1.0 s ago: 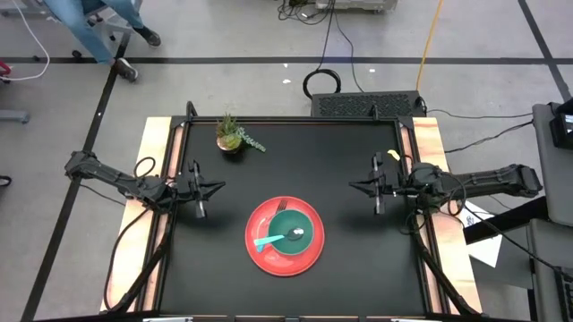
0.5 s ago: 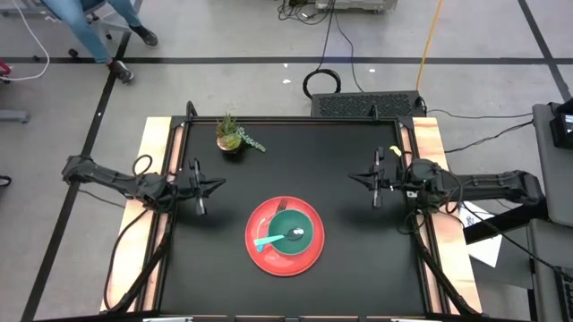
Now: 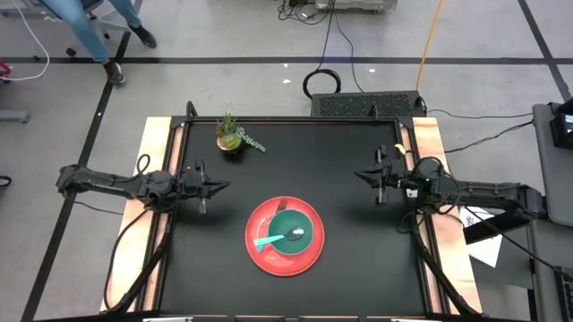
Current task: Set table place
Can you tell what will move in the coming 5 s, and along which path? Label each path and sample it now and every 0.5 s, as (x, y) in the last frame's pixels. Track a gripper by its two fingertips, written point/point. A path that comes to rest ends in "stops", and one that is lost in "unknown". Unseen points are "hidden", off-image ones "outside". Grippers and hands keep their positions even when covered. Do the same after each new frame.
right gripper: (354, 172)/(354, 174) (356, 178)/(356, 179) (358, 182)/(358, 184) (359, 184)/(359, 186) stops

